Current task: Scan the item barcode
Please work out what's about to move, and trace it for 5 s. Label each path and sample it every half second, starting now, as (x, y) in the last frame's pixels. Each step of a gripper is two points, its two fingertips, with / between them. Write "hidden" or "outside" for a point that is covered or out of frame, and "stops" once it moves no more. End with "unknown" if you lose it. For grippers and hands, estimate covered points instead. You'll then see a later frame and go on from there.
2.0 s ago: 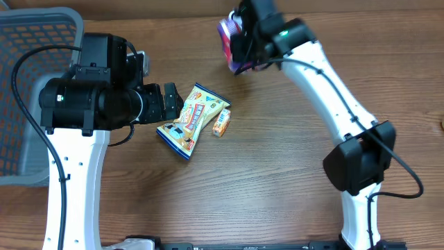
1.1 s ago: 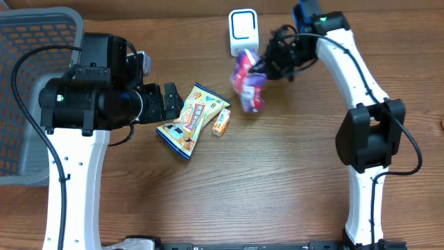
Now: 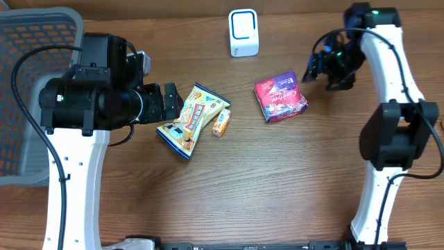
pink and purple liner pack: (280, 97) (280, 97) (276, 97) (253, 51) (236, 51) (223, 51) (221, 50) (221, 49) (221, 48) (221, 49) (218, 69)
robot's right gripper: (303, 82)/(325, 89) (284, 96)/(305, 94) (288, 93)/(289, 93) (268, 47)/(268, 47) (243, 22)/(243, 22) (266, 17)/(266, 17) (219, 43)/(245, 34) (219, 48)/(243, 30) (221, 51)/(240, 34) (225, 56)/(241, 43) (249, 91)/(249, 91)

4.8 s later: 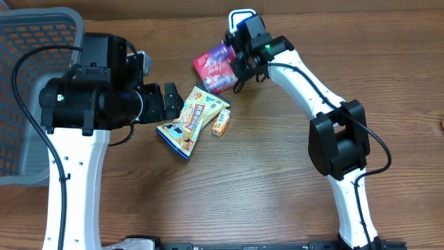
pink and purple liner pack: (217, 67) (218, 72) (219, 74) (220, 74) (236, 86) (239, 66) (239, 17) (250, 15) (375, 49) (442, 70) (441, 84)
robot's right gripper: (241, 68)/(241, 68) (240, 92)/(255, 85) (223, 65)/(240, 59) (232, 74)/(233, 74) (242, 78)/(242, 78) (242, 70)/(242, 70) (265, 5)/(265, 5) (269, 14)/(269, 14) (439, 44)/(439, 44) outside outside

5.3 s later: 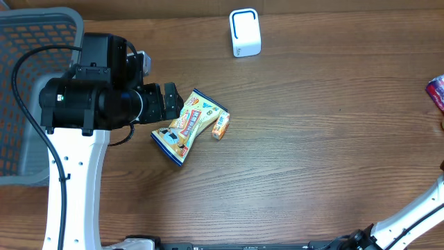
small orange packet: (221, 126) (221, 126) (221, 126) (221, 126) (236, 132) (236, 133) (237, 133) (235, 135) (232, 139) (231, 141) (236, 137)
robot's right gripper: outside (355, 27)/(370, 48) (226, 109)/(248, 110) (213, 126)/(238, 130) (254, 129)/(276, 133) (235, 116)/(258, 118) (226, 129)/(247, 131) (251, 133)/(251, 133) (232, 116)/(232, 116) (238, 135)/(254, 140) (269, 112)/(287, 115)

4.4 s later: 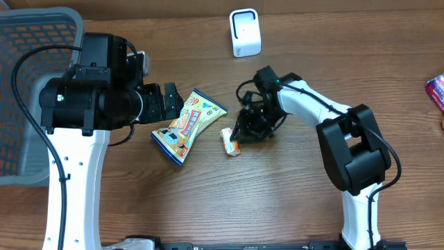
small orange packet: (230, 142) (235, 138) (241, 134) (246, 131) (257, 88) (267, 73) (268, 59) (270, 25) hidden hidden hidden
robot's right gripper: (232, 140)/(242, 143) (272, 110)/(292, 115) (247, 134)/(263, 133) (253, 134)/(253, 134) (269, 89)/(269, 89) (273, 82)/(273, 82) (272, 72)/(272, 72) (286, 53)/(286, 53) (259, 14)/(259, 14) (254, 20)/(254, 20) outside

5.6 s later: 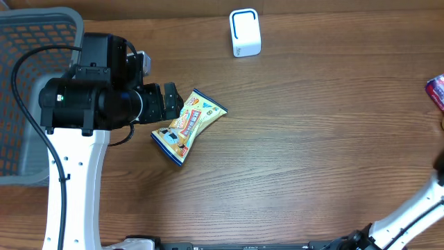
yellow snack bag with blue edges: (188, 126) (188, 126) (188, 126) (188, 126) (188, 126) (201, 126) (224, 128) (233, 132) (241, 135) (240, 131) (240, 127)
robot's right gripper: outside outside outside (313, 38)/(328, 52) (206, 101)/(209, 101) (209, 123)/(209, 123) (259, 114)/(260, 115) (239, 135)/(239, 135) (237, 150)/(241, 151) (268, 84)/(279, 85) (260, 114)/(270, 115)

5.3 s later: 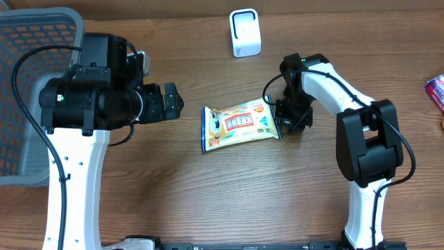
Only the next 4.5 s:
yellow snack bag with blue edges: (240, 124) (239, 125) (238, 118) (237, 107) (234, 79) (261, 17) (241, 23) (290, 29) (425, 51) hidden
robot's right gripper: (280, 133)/(289, 135) (234, 123)/(257, 103) (243, 137)/(251, 110) (245, 124)/(247, 120) (241, 87)/(242, 87) (260, 7)/(261, 8) (244, 20)/(245, 20) (267, 30)/(268, 30) outside outside

